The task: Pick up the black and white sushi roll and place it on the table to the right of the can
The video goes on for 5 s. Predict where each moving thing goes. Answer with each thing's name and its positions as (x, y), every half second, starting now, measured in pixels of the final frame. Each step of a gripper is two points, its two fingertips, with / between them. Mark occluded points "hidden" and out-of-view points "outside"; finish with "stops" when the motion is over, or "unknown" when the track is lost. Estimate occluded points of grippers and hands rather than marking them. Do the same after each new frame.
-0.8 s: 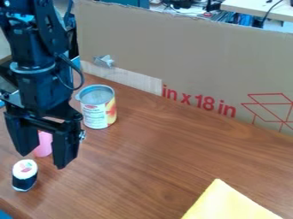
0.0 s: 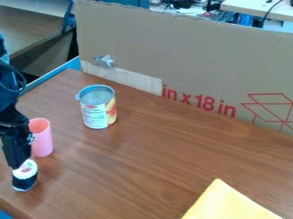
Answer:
black and white sushi roll: (25, 176) (25, 176) (23, 174) (20, 172) (18, 172) (37, 162) (70, 144) (112, 134) (143, 134) (147, 139) (152, 140)
black robot gripper: (0, 155)/(16, 169) (0, 166)/(22, 177) (0, 170)/(27, 180) (0, 170)/(29, 180) (0, 176)/(32, 184) (23, 169)/(52, 176) (62, 152)/(82, 159) (104, 141)/(121, 148) (133, 140)/(149, 148) (136, 144)/(153, 152) (138, 145)/(163, 155)

